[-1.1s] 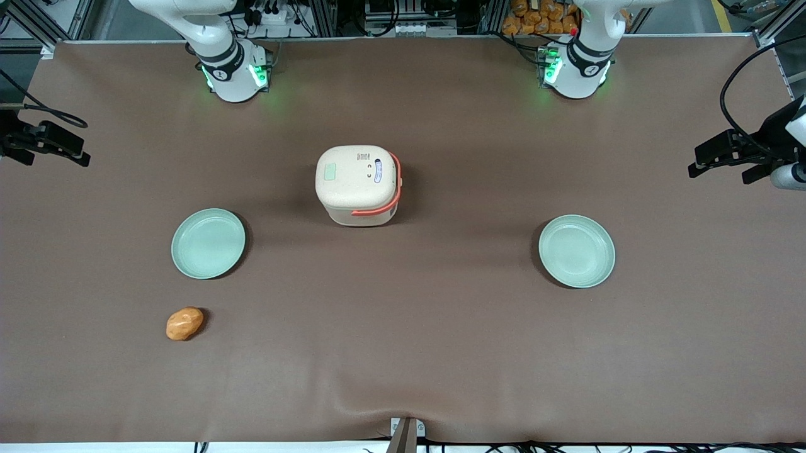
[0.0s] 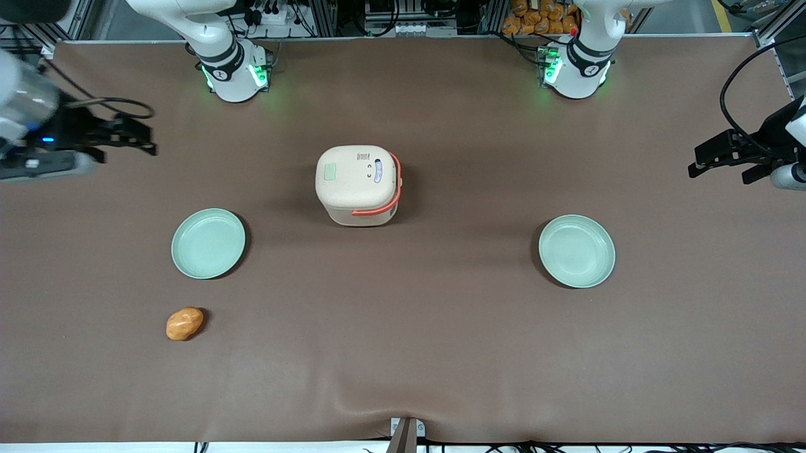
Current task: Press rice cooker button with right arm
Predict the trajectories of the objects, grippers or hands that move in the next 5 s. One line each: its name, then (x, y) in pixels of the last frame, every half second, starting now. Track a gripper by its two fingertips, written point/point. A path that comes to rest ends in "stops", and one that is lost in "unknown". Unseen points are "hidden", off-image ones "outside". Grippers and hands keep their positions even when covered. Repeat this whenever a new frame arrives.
gripper: (107, 158)/(155, 151) (210, 162)/(239, 154) (293, 164)/(294, 164) (320, 171)/(320, 171) (329, 163)/(329, 163) (331, 163)/(331, 163) (332, 166)/(332, 166) (332, 167)/(332, 166) (321, 157)/(322, 157) (255, 174)/(258, 174) (145, 196)/(179, 195)

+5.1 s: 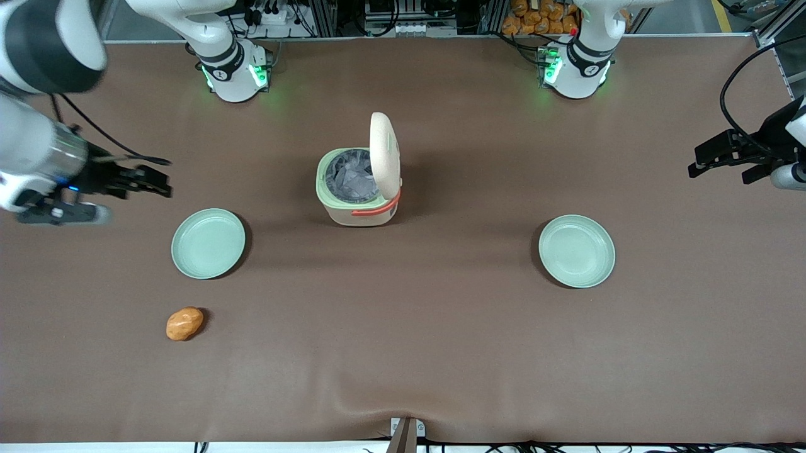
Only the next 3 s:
gripper: (131, 195)/(169, 194) (46, 174)/(94, 170) (12, 156)/(65, 153) (17, 145)/(69, 145) (26, 143)/(77, 147) stops

